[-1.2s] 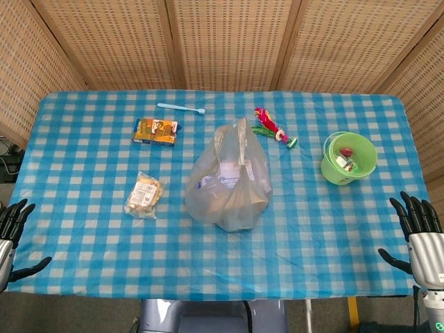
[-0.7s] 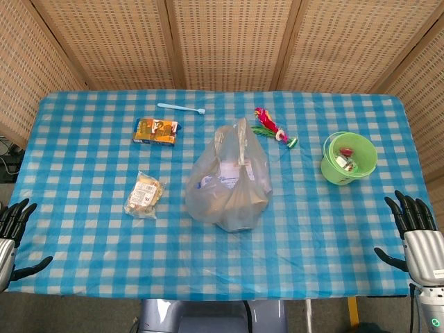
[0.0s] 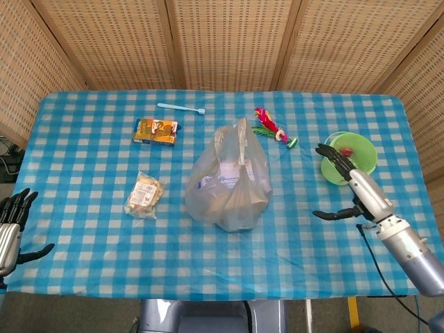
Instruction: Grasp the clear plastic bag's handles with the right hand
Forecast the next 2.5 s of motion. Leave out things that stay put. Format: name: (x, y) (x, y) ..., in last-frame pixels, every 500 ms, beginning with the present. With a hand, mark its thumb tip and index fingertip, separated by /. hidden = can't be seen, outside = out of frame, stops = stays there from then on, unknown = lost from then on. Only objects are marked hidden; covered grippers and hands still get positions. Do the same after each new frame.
clear plastic bag with groceries: (229, 180) (229, 181) (226, 181) (220, 181) (221, 184) (222, 187)
left robot hand: (53, 245)/(37, 193) (49, 238)/(31, 187) (43, 234)/(22, 184) (42, 234)/(20, 182) stops
right robot hand: (314, 212)/(316, 149) (259, 208)/(247, 145) (215, 202)/(201, 152) (188, 187)/(175, 148) (182, 179)/(178, 154) (185, 181)/(194, 167)

